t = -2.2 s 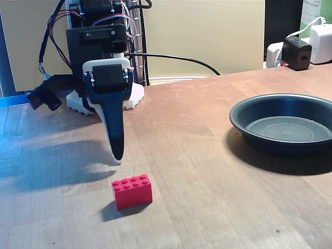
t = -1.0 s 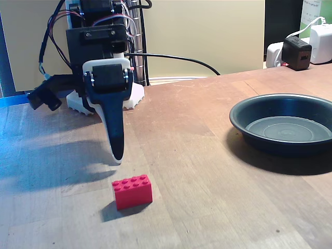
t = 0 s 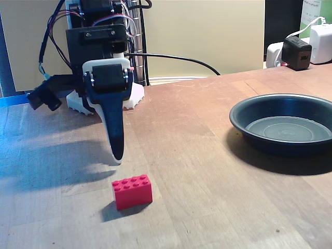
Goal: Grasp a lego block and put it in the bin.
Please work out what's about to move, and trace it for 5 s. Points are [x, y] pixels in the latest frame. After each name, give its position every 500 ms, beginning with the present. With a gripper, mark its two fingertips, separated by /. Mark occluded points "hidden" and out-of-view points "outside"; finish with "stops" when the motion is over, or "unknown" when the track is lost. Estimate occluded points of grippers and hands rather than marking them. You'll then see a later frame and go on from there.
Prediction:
red lego block: [132, 192] [132, 192] [132, 192] [132, 192] [132, 192] [132, 192] [132, 192] [131, 190] [129, 186] [160, 159] [200, 126]
black and white gripper: [119, 159]/[119, 162] [120, 146]/[119, 147] [122, 132]/[119, 131] [124, 134]/[119, 129] [129, 159]/[120, 147] [134, 180]/[121, 164] [139, 188]/[125, 170] [141, 199]/[127, 180] [139, 197]/[127, 182] [170, 169]/[159, 157] [209, 134]/[199, 125]

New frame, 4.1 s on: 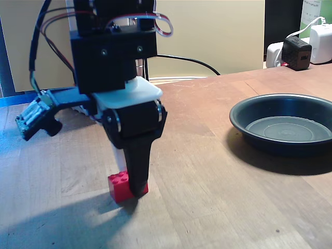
red lego block: [128, 185] [168, 152] [208, 120] [250, 98] [278, 110] [285, 111] [293, 126] [301, 131] [309, 132] stops
black and white gripper: [138, 196]/[127, 182] [177, 162]/[167, 150] [217, 128]/[207, 119] [258, 105]/[248, 98] [286, 116]/[276, 109] [294, 118]/[283, 111] [301, 123]/[284, 111] [270, 116]/[257, 107] [230, 104]/[224, 101] [178, 130]/[172, 127] [134, 153]/[130, 150]

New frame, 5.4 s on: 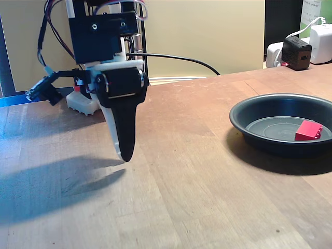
black and white gripper: [127, 161]/[123, 159] [121, 160]/[119, 160] [116, 159]/[116, 161] stops

